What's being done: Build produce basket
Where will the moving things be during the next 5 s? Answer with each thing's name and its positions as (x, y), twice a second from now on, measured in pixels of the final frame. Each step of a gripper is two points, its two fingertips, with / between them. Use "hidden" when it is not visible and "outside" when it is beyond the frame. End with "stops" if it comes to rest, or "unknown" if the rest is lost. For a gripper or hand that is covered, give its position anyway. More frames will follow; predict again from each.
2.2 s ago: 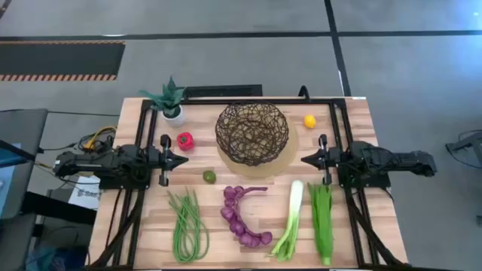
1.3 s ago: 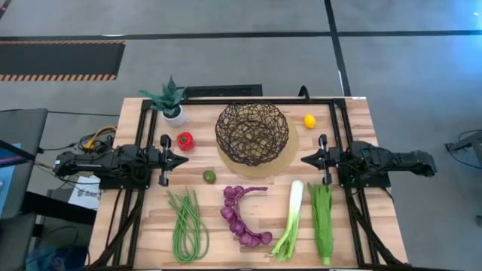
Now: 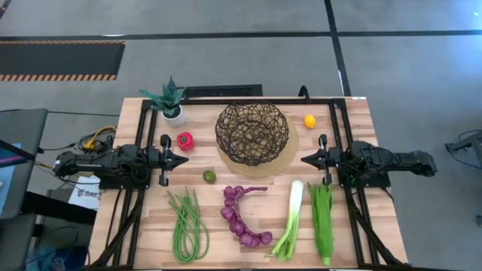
robot's left gripper: (189, 161)/(189, 161) (189, 161)/(189, 161) (189, 161)/(189, 161) (189, 161)/(189, 161) (189, 161)/(189, 161) (189, 161)/(189, 161) (189, 161)/(189, 161) (189, 161)/(189, 161) (188, 156)/(188, 158) (187, 150)/(187, 159) (178, 137)/(180, 146)
robot's right gripper: (301, 161)/(301, 159) (301, 161)/(301, 159) (301, 161)/(301, 159) (301, 161)/(301, 159) (301, 161)/(301, 159) (301, 161)/(301, 160) (302, 160)/(301, 159) (302, 159)/(302, 159) (303, 158)/(302, 157) (323, 144)/(321, 139) (308, 132)/(309, 125)

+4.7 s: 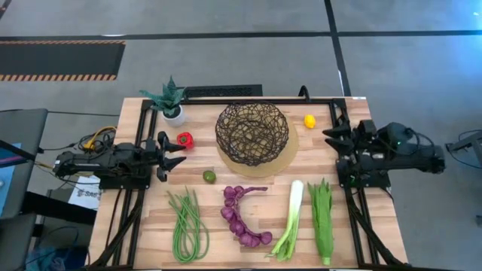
green leafy lettuce: (322, 221) (322, 221) (322, 221) (322, 221) (322, 221) (323, 221) (324, 220) (319, 210) (303, 185) (274, 129) (254, 99)
robot's left gripper: (186, 148)/(186, 158) (176, 133)/(179, 142) (175, 137)/(180, 148) (159, 145)/(166, 155) (163, 147)/(169, 156) stops
robot's right gripper: (324, 139)/(322, 131) (309, 134)/(312, 128) (320, 165)/(327, 161) (329, 200)/(337, 197) (322, 223)/(333, 221) (317, 221)/(329, 219) (317, 221)/(323, 220) (324, 214)/(324, 214) (299, 184)/(299, 184) (275, 132)/(275, 132) (256, 99)/(256, 99)

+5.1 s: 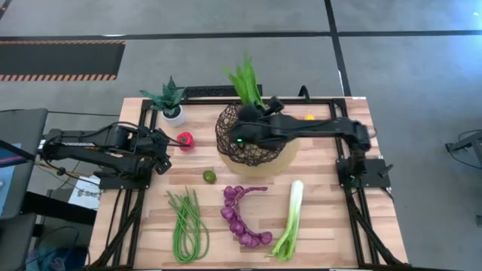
green leafy lettuce: (251, 96) (240, 90) (235, 85) (251, 96) (251, 97) (250, 98) (250, 99) (249, 100) (247, 101) stops
robot's right gripper: (253, 101)/(254, 101) (241, 97)/(241, 97) (238, 95)/(238, 95) (253, 103)/(253, 103) (248, 104)/(248, 104) (247, 105)/(247, 105) (251, 104)/(251, 104) (248, 106)/(253, 103) (253, 100)/(261, 95) (248, 105)/(255, 100) (276, 153)/(282, 148)

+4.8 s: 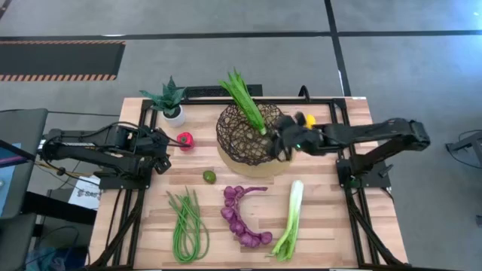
white and green celery: (291, 223) (291, 223) (291, 223) (291, 223) (291, 223) (291, 223) (293, 223) (302, 223) (304, 221) (300, 214) (288, 184)
robot's left gripper: (163, 146)/(169, 156) (163, 147)/(169, 157) (163, 147)/(169, 157) (163, 147)/(169, 157) (163, 147)/(169, 157) (163, 146)/(169, 156) (163, 146)/(169, 156) (163, 146)/(169, 156) (163, 146)/(169, 156) (163, 146)/(169, 156) (185, 141)/(189, 152)
robot's right gripper: (265, 131)/(271, 125) (278, 171)/(284, 166) (274, 193)/(279, 187) (259, 201)/(264, 195) (286, 209)/(293, 206) (295, 205)/(306, 202) (289, 201)/(302, 198) (294, 202)/(306, 200) (301, 201)/(306, 200) (290, 192)/(293, 191) (272, 152)/(275, 149)

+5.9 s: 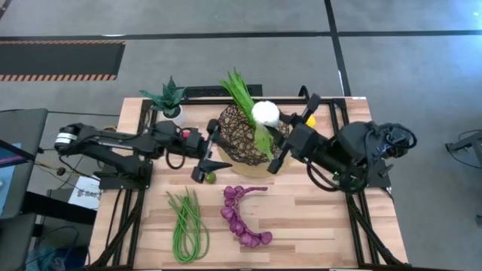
white and green celery: (265, 128) (252, 133) (238, 138) (224, 143) (224, 142) (223, 141) (223, 139) (220, 131) (216, 121) (213, 114) (212, 113)
robot's left gripper: (238, 148)/(233, 164) (246, 138)/(242, 154) (247, 132)/(243, 148) (247, 133)/(243, 150) (246, 143)/(246, 144) (247, 142)/(247, 143) (237, 143)/(237, 143) (207, 123)/(207, 123) (197, 113)/(197, 114) (210, 110)/(210, 110) (208, 109)/(208, 110)
robot's right gripper: (259, 114)/(262, 109) (244, 132)/(247, 127) (236, 135)/(238, 130) (217, 134)/(219, 130) (216, 135)/(218, 130) (217, 134)/(228, 115) (278, 104)/(298, 89) (306, 93)/(307, 93) (301, 108)/(301, 108) (291, 141)/(291, 141) (308, 172)/(308, 172)

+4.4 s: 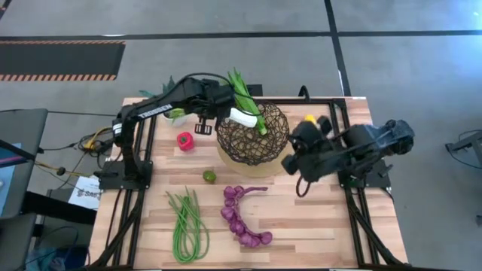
white and green celery: (213, 114) (212, 113) (211, 107) (215, 108) (223, 113) (228, 116) (230, 116) (231, 117) (231, 121) stops
robot's left gripper: (210, 110)/(210, 110) (209, 110)/(209, 110) (207, 104)/(207, 104) (212, 104)/(211, 104) (222, 104)/(221, 105) (229, 107)/(228, 108) (232, 101)/(226, 108) (234, 100)/(228, 110) (218, 86)/(214, 98) (180, 89)/(188, 104) (176, 96)/(183, 112)
robot's right gripper: (287, 137)/(287, 137) (310, 163)/(310, 163) (300, 187)/(300, 187) (299, 188)/(299, 188) (298, 187)/(298, 187) (298, 188)/(298, 188) (297, 188)/(297, 188) (296, 189)/(296, 189) (296, 190)/(296, 190) (294, 169)/(296, 168) (296, 135)/(301, 133)

